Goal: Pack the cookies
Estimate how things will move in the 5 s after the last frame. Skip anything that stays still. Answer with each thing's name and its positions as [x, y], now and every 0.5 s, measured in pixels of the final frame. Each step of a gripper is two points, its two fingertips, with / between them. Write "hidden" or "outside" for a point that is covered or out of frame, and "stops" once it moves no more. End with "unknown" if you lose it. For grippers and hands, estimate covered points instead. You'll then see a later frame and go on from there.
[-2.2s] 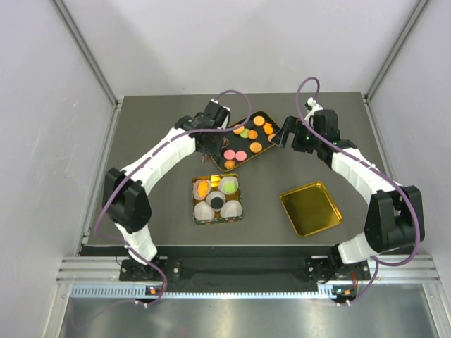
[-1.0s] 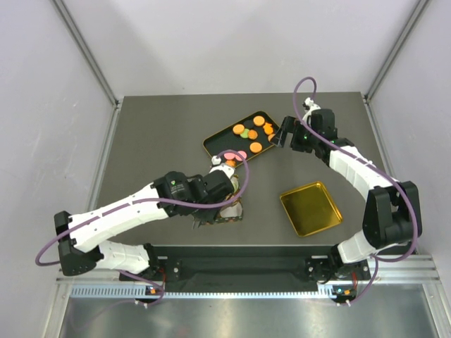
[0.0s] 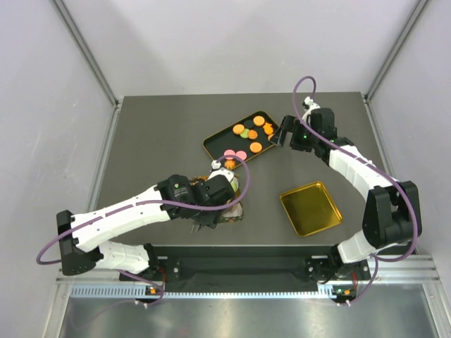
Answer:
metal tongs: [211, 216] [221, 195] [219, 151] [230, 146] [238, 148] [241, 151] [241, 154] stops
robot's left gripper: [203, 215]/[214, 220] [206, 193]/[219, 199] [209, 153]/[221, 156] [219, 149]/[230, 153] [231, 149]/[242, 153] [233, 150]/[244, 154] [235, 151]/[245, 155] [232, 152]/[243, 156] [232, 153]/[243, 158] [230, 155]/[240, 160] [228, 153]/[237, 158]

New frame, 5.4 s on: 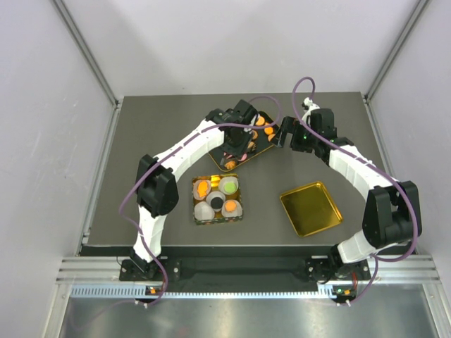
metal tongs: [237, 154] [237, 151] [237, 146] [219, 152] [192, 180] [183, 204] [185, 211] [186, 214] stops
round orange sandwich cookie: [251, 146] [250, 145] [250, 140] [234, 141] [209, 166] [202, 190] [207, 199] [207, 203] stops
robot's left gripper: [228, 153]/[237, 158] [230, 151]/[237, 155] [229, 146]/[237, 150] [213, 147]/[222, 151] [179, 184]/[189, 186] [172, 209]/[181, 211] [176, 213]/[185, 216] [176, 217]/[185, 219] stops

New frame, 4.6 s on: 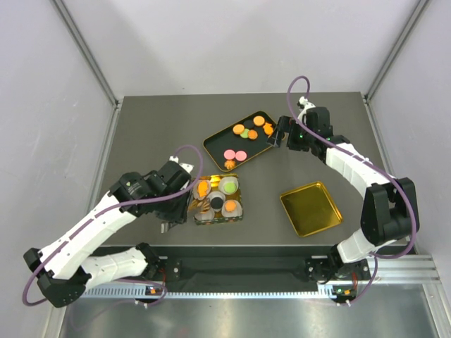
metal tongs: [186, 215] [187, 215] [187, 215] [187, 216] [182, 189] [177, 161] [174, 148] [173, 159] stops
robot's left gripper: [175, 217]/[184, 220] [176, 218]/[185, 220] [175, 218]/[185, 221] [175, 218]/[187, 221] [175, 216]/[188, 219] [173, 160]/[188, 161] [158, 144]/[175, 140] [165, 140]/[181, 135] [224, 164]/[240, 165] [268, 200]/[281, 204] [279, 199]/[289, 202]
robot's right gripper: [268, 141]/[287, 144] [268, 141]/[287, 144] [268, 141]/[287, 144] [268, 141]/[287, 144] [268, 141]/[287, 144] [268, 142]/[287, 145] [267, 142]/[286, 145] [269, 139]/[288, 142] [287, 153]/[309, 158] [307, 151]/[330, 159] [307, 156]/[330, 163]

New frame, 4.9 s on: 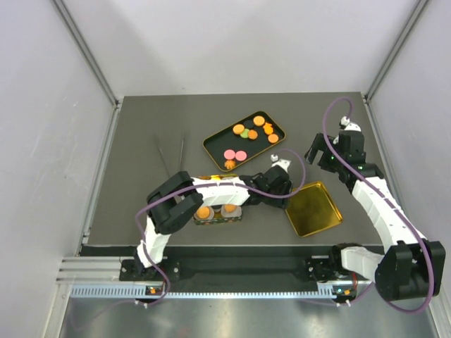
green Christmas tin lid with gold inside: [311, 208] [288, 215] [277, 199] [271, 190] [272, 191] [271, 181] [267, 174] [257, 164] [249, 157] [246, 162] [245, 160]
robot's left gripper: [276, 200]/[289, 203] [272, 188]/[273, 189] [250, 171]/[252, 172] [245, 167]/[258, 169] [239, 158]/[256, 160] [241, 163]/[257, 165] [254, 163]/[259, 163] [240, 154]/[242, 154] [235, 149]/[236, 148] [230, 153]/[232, 152] [227, 153]/[232, 151]
robot's right gripper: [307, 156]/[330, 163] [306, 158]/[328, 165] [299, 172]/[320, 178] [294, 184]/[302, 186] [296, 186]/[296, 186] [299, 171]/[299, 171] [291, 171]/[291, 171] [264, 171]/[283, 164] [243, 192]/[259, 174] [243, 177]/[258, 161] [248, 168]/[249, 168]

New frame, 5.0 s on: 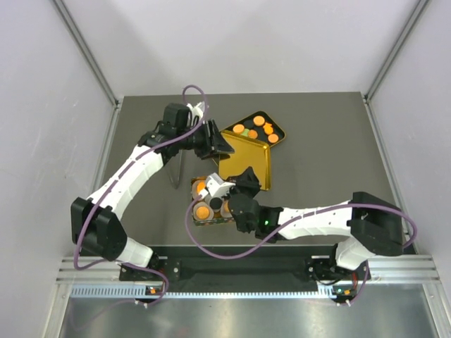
green Christmas tin lid with gold inside: [245, 160] [232, 152] [226, 157] [218, 173] [213, 184] [214, 191] [215, 194] [216, 196] [218, 197] stops
robot's left gripper: [225, 154]/[233, 150] [184, 112]/[201, 103] [167, 126]/[185, 118] [173, 176]/[190, 169] [180, 186]/[195, 179] [184, 189]/[200, 183] [186, 192]/[201, 185] [188, 195]/[202, 189] [189, 195]/[203, 189] [192, 194]/[206, 189] [191, 195]/[208, 189]
robot's right gripper: [249, 167]/[250, 167] [243, 168]/[244, 167] [234, 158]/[235, 157] [215, 181]/[216, 182] [213, 188]/[214, 188] [214, 193]/[214, 193] [214, 195]/[214, 196] [217, 197]/[217, 198] [227, 194]/[227, 197] [240, 190]/[241, 194] [246, 189]/[249, 194]

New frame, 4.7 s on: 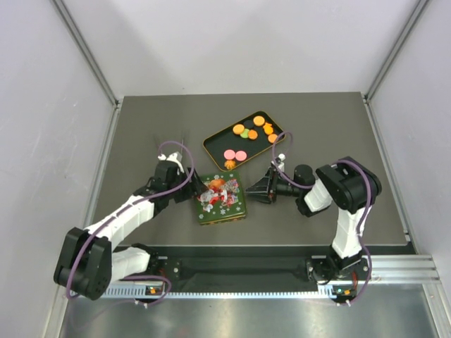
robot's left gripper: [192, 194]/[207, 189] [190, 193]/[208, 188] [186, 195]/[206, 189] [191, 212]/[209, 206] [194, 213]/[211, 207] [195, 206]/[213, 202] stops
robot's right gripper: [245, 189]/[247, 194] [244, 186]/[251, 191] [237, 177]/[249, 179] [234, 180]/[246, 182] [232, 180]/[244, 182] [233, 181]/[245, 183] [232, 181]/[243, 183] [232, 182]/[242, 184] [232, 182]/[240, 184] [234, 182]/[240, 184] [236, 185]/[247, 188]

